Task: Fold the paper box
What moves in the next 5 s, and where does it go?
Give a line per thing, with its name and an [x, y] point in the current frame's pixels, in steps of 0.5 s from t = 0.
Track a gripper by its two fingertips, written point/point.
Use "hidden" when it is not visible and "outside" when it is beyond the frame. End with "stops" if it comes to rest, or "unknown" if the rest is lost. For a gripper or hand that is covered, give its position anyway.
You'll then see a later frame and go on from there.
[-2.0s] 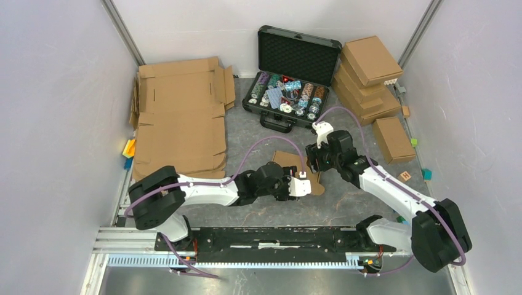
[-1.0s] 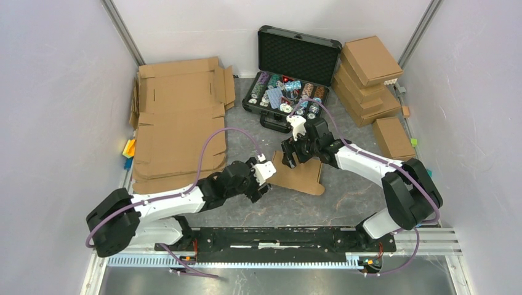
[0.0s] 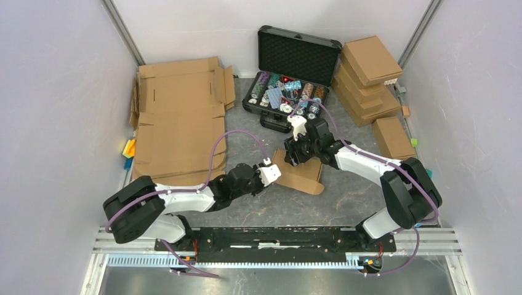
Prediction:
small brown cardboard box: [297, 172] [298, 170] [299, 170] [298, 172] [298, 171] [298, 172] [296, 173] [294, 175] [293, 177] [292, 178] [289, 181]
robot's right gripper: [285, 159]/[295, 152] [286, 159]/[295, 153] [284, 161]/[295, 153] [284, 166]/[297, 156] [285, 166]/[297, 156] [285, 166]/[296, 156] [285, 168]/[297, 158] [285, 168]/[297, 159] [284, 169]/[297, 161] [284, 171]/[296, 163] [286, 176]/[298, 168]

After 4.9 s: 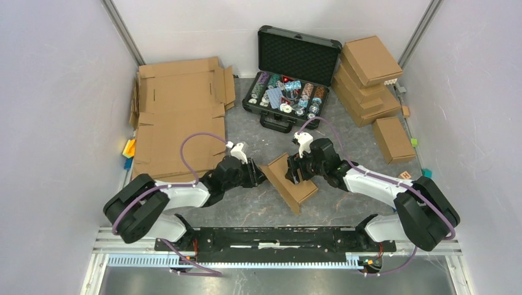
robot's left gripper: [264, 176]/[267, 176] [250, 178]/[255, 178] [246, 171]/[255, 176] [254, 171]/[259, 180] [250, 165]/[258, 179] [259, 167]/[261, 171] [263, 169]/[263, 170] [264, 172]/[264, 172] [263, 175]/[264, 176] [252, 170]/[261, 175] [256, 162]/[265, 166]

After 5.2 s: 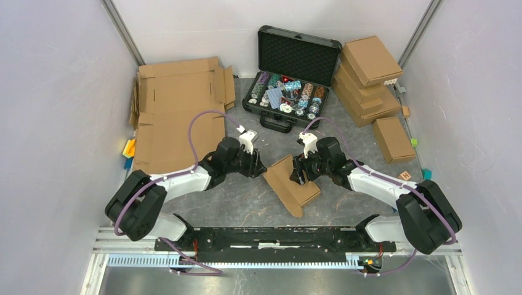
small brown cardboard box: [291, 184] [291, 184] [291, 184] [291, 185] [291, 185] [292, 186] [293, 186] [294, 183] [296, 180] [298, 175] [296, 174]
robot's left gripper: [261, 166]/[266, 169] [264, 169]/[269, 171] [267, 169]/[270, 170] [266, 169]/[270, 171] [261, 172]/[264, 174] [259, 176]/[263, 178] [253, 172]/[261, 175] [246, 182]/[252, 184] [252, 193]/[256, 193] [278, 184]/[282, 185] [282, 176]/[286, 177]
robot's right gripper: [291, 178]/[302, 170] [291, 178]/[301, 170] [290, 178]/[301, 171] [290, 178]/[301, 170] [290, 178]/[301, 171] [290, 178]/[300, 170] [295, 180]/[310, 170] [310, 175]/[316, 173] [316, 174]/[319, 173] [314, 180]/[318, 179] [299, 182]/[305, 179]

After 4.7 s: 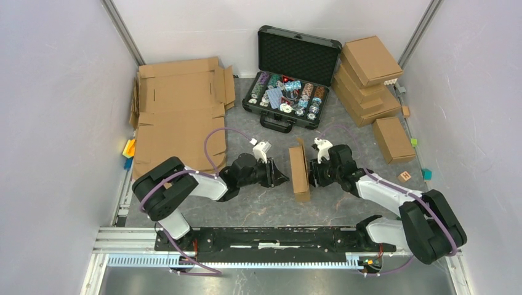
small brown cardboard box: [299, 173] [293, 175] [289, 176] [289, 176] [290, 177] [292, 177] [294, 177] [295, 178] [292, 185] [289, 189] [288, 189]
robot's left gripper: [285, 178]/[289, 179] [277, 177]/[282, 178] [253, 162]/[269, 163] [263, 161]/[276, 162] [270, 164]/[282, 165] [273, 165]/[284, 164] [273, 165]/[284, 164] [255, 156]/[268, 156] [263, 150]/[273, 157] [269, 157]/[276, 164] [269, 166]/[273, 169]
robot's right gripper: [307, 180]/[312, 178] [300, 181]/[305, 178] [308, 166]/[319, 162] [297, 149]/[312, 140] [281, 148]/[297, 137] [283, 179]/[301, 165] [287, 186]/[302, 176] [295, 185]/[306, 176] [294, 199]/[302, 187] stops

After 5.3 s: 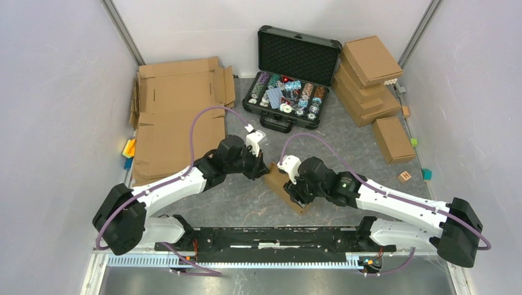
small brown cardboard box: [288, 188] [288, 187] [287, 187] [288, 187] [288, 188] [289, 188] [289, 188] [289, 188] [289, 188] [281, 187] [276, 187]
robot's left gripper: [269, 171]/[269, 171] [265, 169]/[265, 169] [264, 169]/[264, 169] [264, 170]/[264, 170] [265, 170]/[265, 170] [262, 171]/[267, 175] [256, 167]/[266, 172] [253, 168]/[264, 173] [254, 173]/[265, 179] [244, 158]/[257, 162] [226, 156]/[240, 156]
robot's right gripper: [292, 198]/[299, 187] [291, 197]/[298, 187] [290, 199]/[300, 185] [283, 186]/[295, 170] [285, 180]/[287, 177] [285, 183]/[287, 181] [284, 189]/[290, 180] [287, 197]/[300, 178] [288, 198]/[302, 180] [287, 198]/[293, 185] [265, 187]/[268, 166]

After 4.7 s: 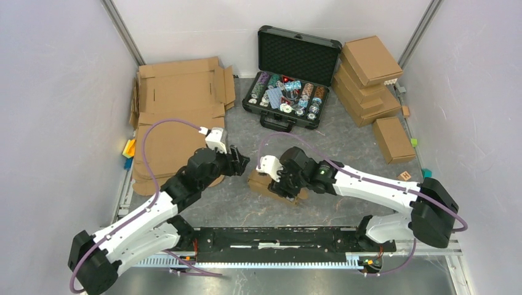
robot's left gripper: [235, 155]/[248, 158] [227, 161]/[241, 161] [237, 165]/[251, 168] [237, 169]/[250, 173] [238, 174]/[248, 177] [242, 178]/[249, 180] [243, 179]/[249, 180] [246, 178]/[247, 178] [246, 178]/[247, 178] [244, 175]/[253, 178] [246, 176]/[255, 179]
robot's right gripper: [279, 195]/[283, 181] [266, 186]/[269, 162] [293, 198]/[304, 178] [301, 199]/[309, 188] [303, 189]/[305, 187] [304, 184]/[304, 184] [300, 185]/[306, 179] [301, 185]/[307, 179] [304, 178]/[304, 178] stops

